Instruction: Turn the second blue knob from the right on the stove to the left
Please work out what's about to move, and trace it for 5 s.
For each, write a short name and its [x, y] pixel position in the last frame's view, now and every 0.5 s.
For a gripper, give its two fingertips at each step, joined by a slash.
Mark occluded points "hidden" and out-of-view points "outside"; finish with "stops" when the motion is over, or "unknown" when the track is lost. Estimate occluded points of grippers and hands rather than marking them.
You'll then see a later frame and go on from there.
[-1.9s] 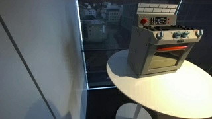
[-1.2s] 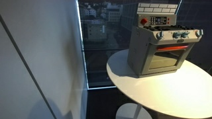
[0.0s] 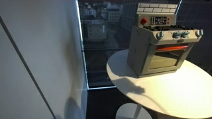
gripper: outside/[208, 2] outside/[211, 5] outside/[211, 8] outside outside/[211, 8] outside/[201, 15] [203, 31]/[193, 19] [201, 32]/[191, 20] [198, 34]/[189, 22] [193, 35]/[186, 23] [190, 35]/[184, 24]

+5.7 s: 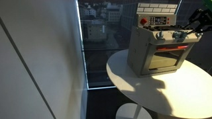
gripper: [187, 34]/[184, 29] [186, 34]/[184, 31] [186, 34]/[185, 33] [187, 34]/[185, 33] [187, 34]/[185, 33] [187, 34]/[185, 33] [187, 34]/[185, 33] [187, 34]/[185, 33] [200, 28]/[192, 24] [211, 29]/[196, 21] outside/[207, 26]

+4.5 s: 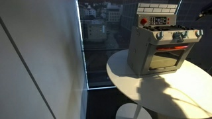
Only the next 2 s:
gripper: [210, 29]/[196, 21] outside/[206, 26] outside outside outside

